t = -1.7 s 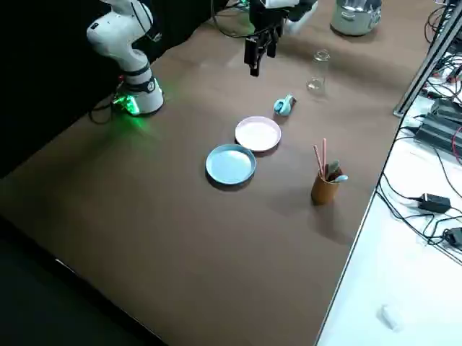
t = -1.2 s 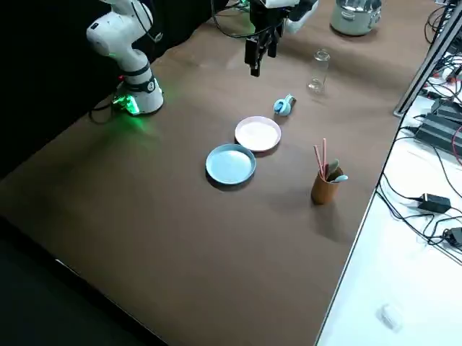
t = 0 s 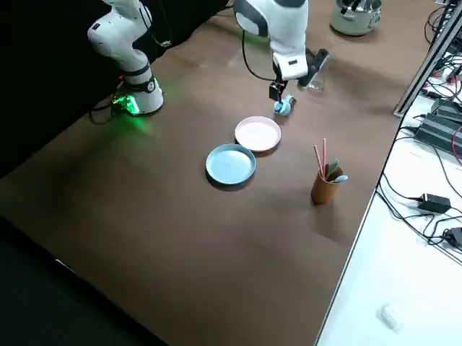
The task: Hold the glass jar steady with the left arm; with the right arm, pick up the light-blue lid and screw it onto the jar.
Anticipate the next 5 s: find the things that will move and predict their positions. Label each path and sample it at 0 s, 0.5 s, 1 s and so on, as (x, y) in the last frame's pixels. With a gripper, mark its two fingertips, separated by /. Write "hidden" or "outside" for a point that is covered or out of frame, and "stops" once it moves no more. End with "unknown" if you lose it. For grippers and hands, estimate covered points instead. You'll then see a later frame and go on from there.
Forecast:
left gripper: (274, 99)/(290, 81) (274, 104)/(289, 87) (274, 108)/(289, 92) (274, 112)/(288, 96) (275, 113)/(288, 98) (275, 114)/(288, 99) (276, 114)/(288, 99) (277, 113)/(287, 100) (278, 112)/(287, 101) (279, 110)/(286, 102) (281, 110)/(289, 102)
right gripper: (342, 13)/(354, 10) (340, 19)/(352, 23) (337, 25)/(350, 36) (333, 33)/(347, 49) (324, 49)/(339, 61) (316, 65)/(331, 73) (311, 69)/(328, 78) (309, 71)/(327, 80) (307, 73)/(326, 81) stops

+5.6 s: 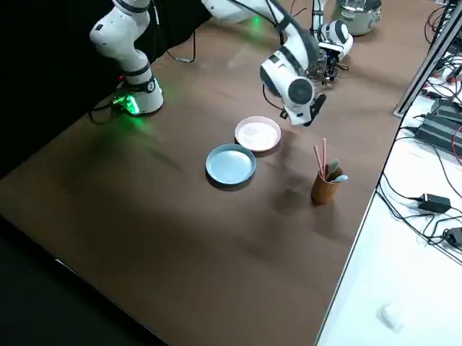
light-blue lid with handle: hidden (297, 81) (304, 66) (313, 47) (318, 45) (322, 45) (325, 45) (323, 47) stops
left gripper: (284, 110)/(292, 101) (290, 90)/(300, 81) (299, 70)/(308, 61) (308, 48)/(318, 40) (313, 46)/(322, 38) (317, 44)/(327, 37) (320, 44)/(330, 37) (319, 46)/(329, 39) stops

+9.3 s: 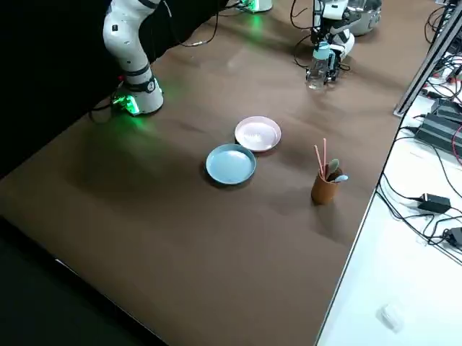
left gripper: (316, 47)/(330, 45) (316, 45)/(331, 46) (317, 44)/(331, 47) (317, 43)/(331, 49) (316, 45)/(330, 51) (316, 46)/(329, 53) (316, 46)/(329, 54) (315, 47)/(329, 54) (316, 47)/(329, 53) stops

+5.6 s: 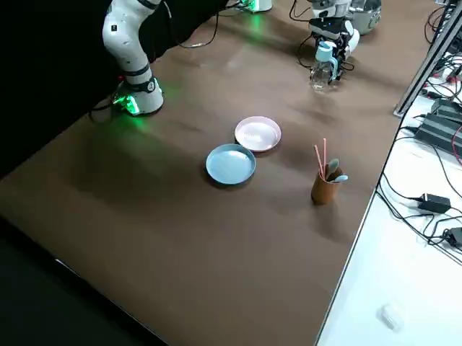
left gripper: (319, 43)/(332, 50) (317, 41)/(337, 52) (316, 38)/(340, 52) (317, 37)/(341, 50) (318, 35)/(343, 47) (320, 34)/(344, 45) (312, 54)/(337, 60) (303, 76)/(330, 77) (297, 91)/(320, 83) (290, 103)/(309, 86) (288, 105)/(306, 86)

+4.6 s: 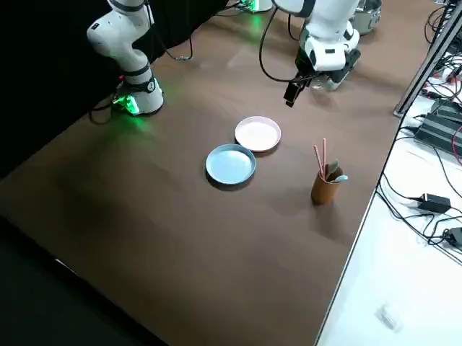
left gripper: (289, 106)/(307, 86) (288, 104)/(306, 85) (288, 103)/(306, 84) (289, 102)/(306, 82) (289, 97)/(306, 77) (288, 90)/(305, 69) (287, 87)/(304, 67) (283, 82)/(300, 62) (276, 74)/(294, 54) (270, 68)/(288, 48) (269, 67)/(287, 47)
right gripper: (310, 76)/(329, 83) (310, 76)/(329, 83) (311, 76)/(329, 83) (311, 76)/(330, 83) (311, 76)/(331, 83) (313, 72)/(334, 80) (321, 61)/(343, 69) (330, 49)/(349, 59) (339, 37)/(354, 49) (346, 27)/(357, 40) outside

